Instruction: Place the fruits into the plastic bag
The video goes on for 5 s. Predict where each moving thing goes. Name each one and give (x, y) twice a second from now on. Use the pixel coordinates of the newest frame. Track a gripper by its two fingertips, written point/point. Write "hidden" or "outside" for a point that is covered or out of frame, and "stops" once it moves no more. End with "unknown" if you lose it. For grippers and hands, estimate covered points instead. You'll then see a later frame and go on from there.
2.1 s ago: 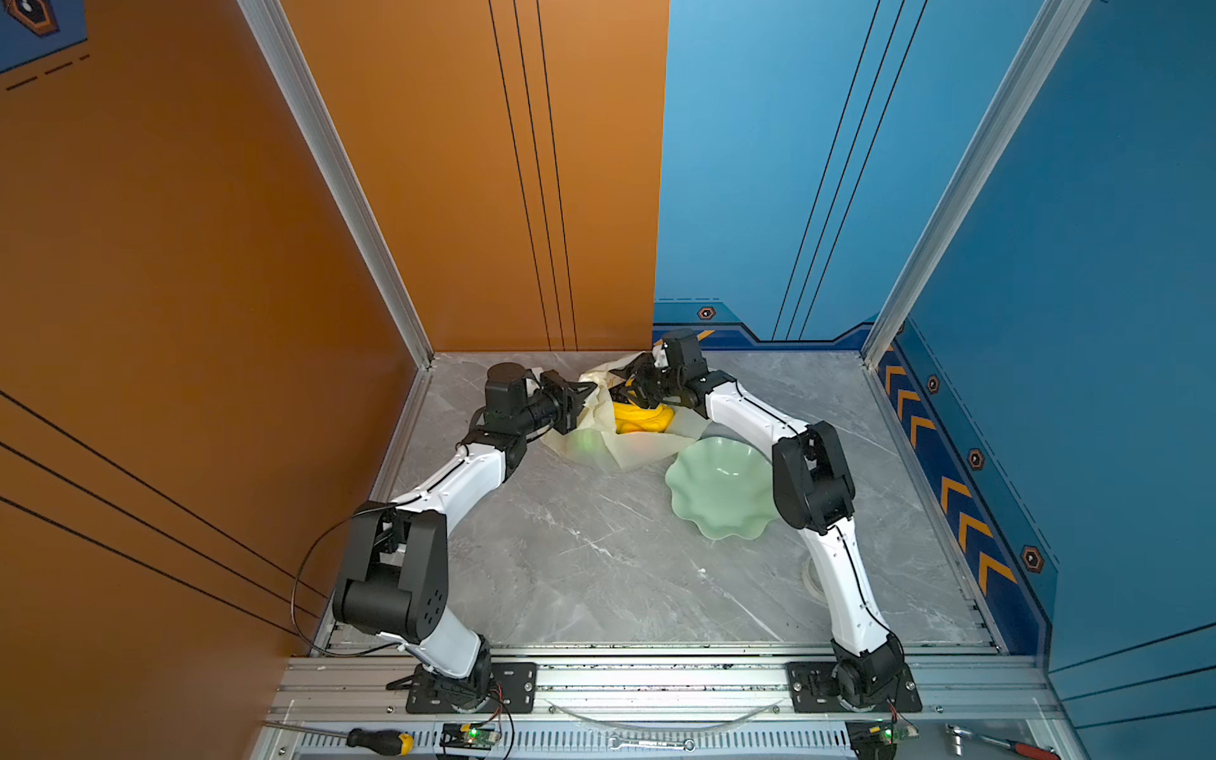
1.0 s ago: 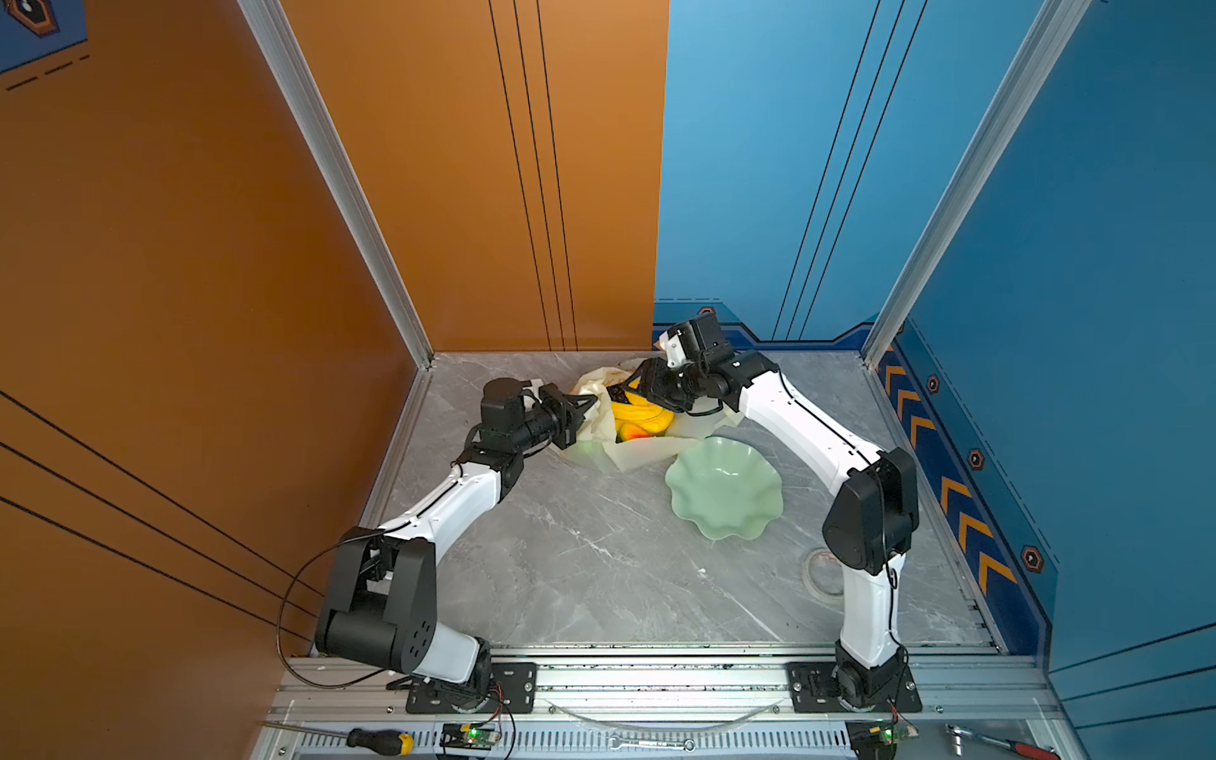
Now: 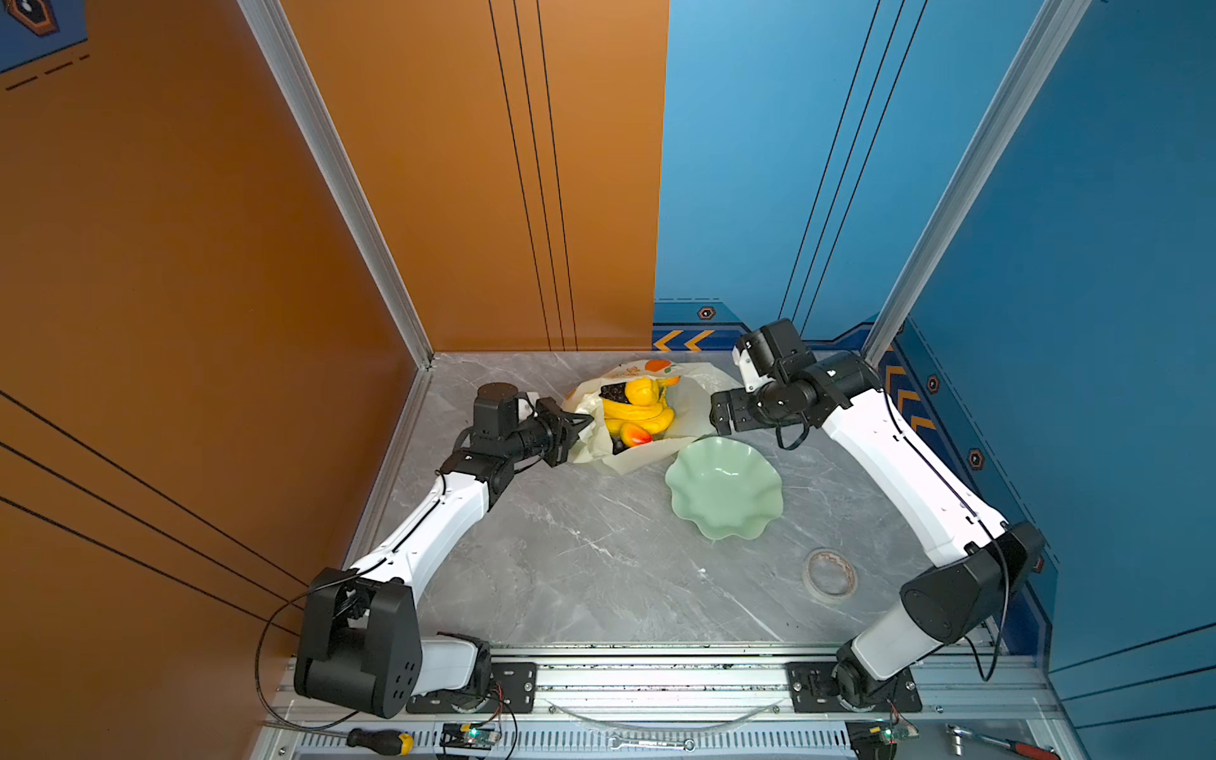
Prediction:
translucent plastic bag: (648, 412) (648, 412) (649, 412) (636, 406) (604, 418) (568, 434) (541, 449) (546, 460) (552, 471) stops
yellow banana bunch: (638, 414) (638, 414) (635, 414) (636, 411) (613, 425) (583, 443) (560, 458) (567, 460) (574, 461) stops
red-orange fruit: (635, 435) (635, 435) (635, 435) (625, 426) (600, 438) (571, 457) (548, 472) (555, 477) (561, 482) hidden hidden
round yellow fruit: (642, 391) (642, 393) (642, 396) (644, 394) (616, 407) (581, 424) (554, 437) (558, 440) (562, 442) hidden hidden
dark grape bunch: (614, 393) (616, 397) (616, 399) (619, 393) (594, 402) (563, 415) (538, 426) hidden hidden hidden hidden
robot's left gripper: (593, 419)/(593, 419) (598, 428)/(598, 428) (588, 424)/(588, 424) (581, 392)/(581, 392) (576, 334)/(576, 334) (518, 330)/(518, 330) (515, 398)/(515, 398) (515, 407)/(515, 407) (522, 429)/(522, 429) (526, 442)/(526, 442) (533, 450)/(533, 450)
robot's right gripper: (714, 419)/(765, 411) (726, 427)/(773, 419) (717, 412)/(748, 408) (726, 371)/(727, 371) (688, 311)/(689, 311) (607, 322)/(608, 322) (588, 342)/(589, 343) (581, 364)/(582, 365) (568, 400)/(569, 400) (564, 427)/(565, 427) (569, 428)/(572, 429)

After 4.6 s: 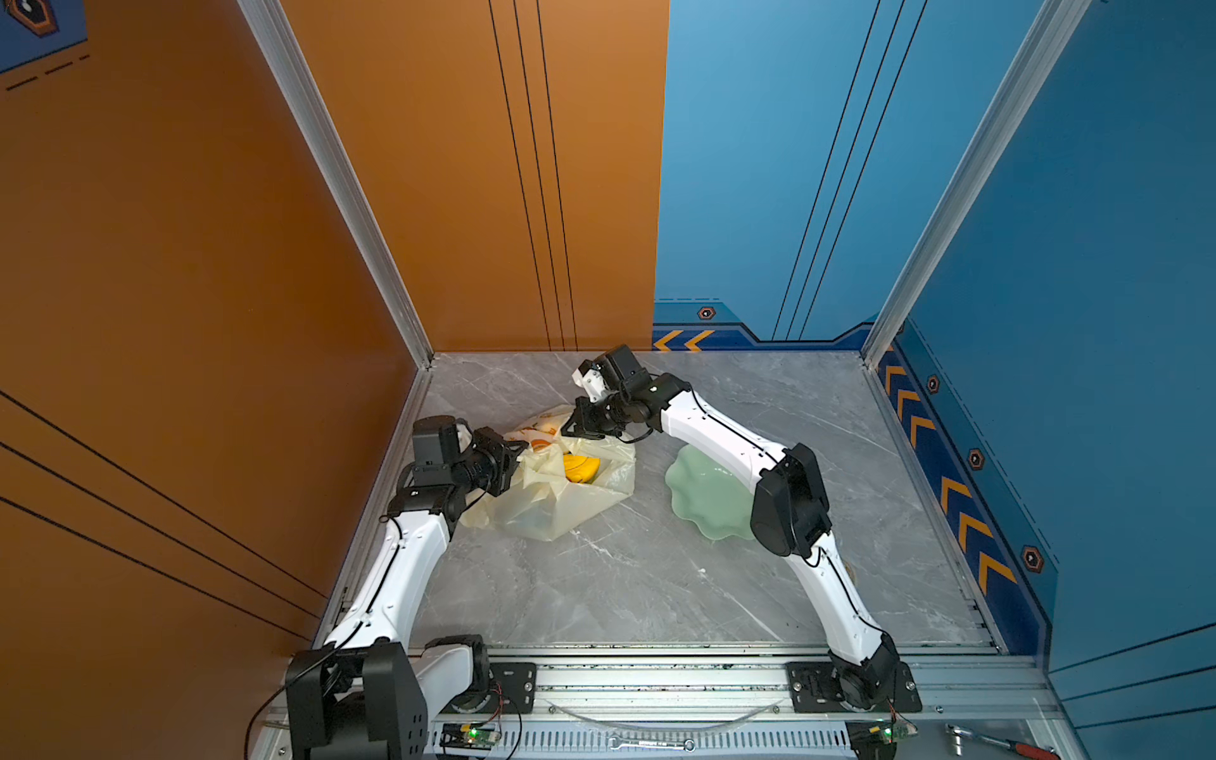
robot's left gripper: (527, 444)/(527, 444) (533, 446)/(533, 446) (535, 453)/(541, 427) (523, 461)/(539, 421) (502, 466)/(531, 428) (491, 467)/(525, 430) (462, 501)/(505, 462) (443, 502)/(489, 463) (412, 500)/(460, 459) (385, 505)/(432, 462) (382, 469)/(429, 433)
robot's right gripper: (564, 431)/(565, 432) (572, 426)/(576, 427) (575, 420)/(591, 423) (567, 421)/(602, 427) (578, 406)/(616, 409) (594, 413)/(637, 404) (600, 399)/(646, 385) (621, 386)/(669, 369) (658, 372)/(704, 360) (723, 375)/(768, 375) (798, 373)/(845, 382)

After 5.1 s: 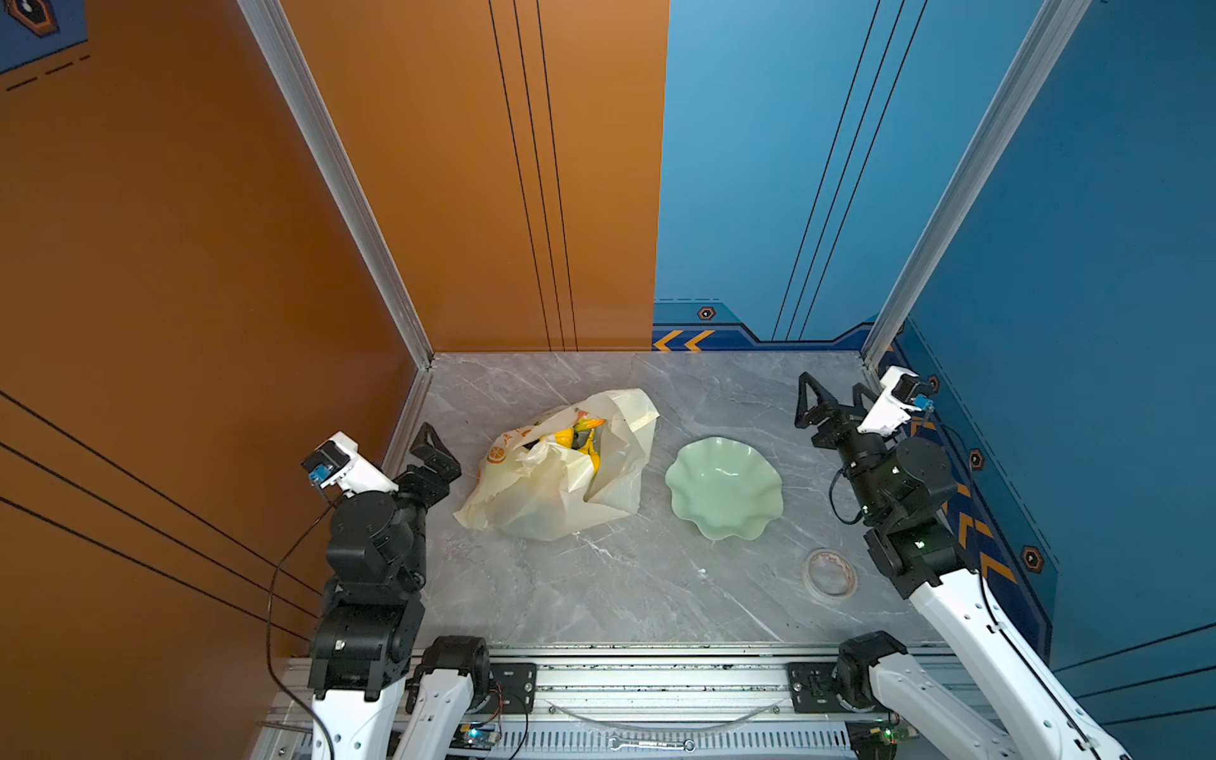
robot's left gripper: (382, 460)/(431, 426) (395, 429)/(449, 404) (420, 428)/(473, 411) (434, 443)/(485, 429) (436, 448)/(485, 435) (453, 454)/(499, 445) (468, 451)/(514, 446) stops
robot's right gripper: (805, 376)/(853, 385) (843, 403)/(894, 421) (842, 435)/(889, 456) (820, 448)/(865, 464) (807, 448)/(851, 461) (804, 442)/(848, 453) (799, 442)/(843, 451) (796, 448)/(839, 456) (797, 464)/(841, 471) (795, 444)/(839, 451) (787, 452)/(834, 457)

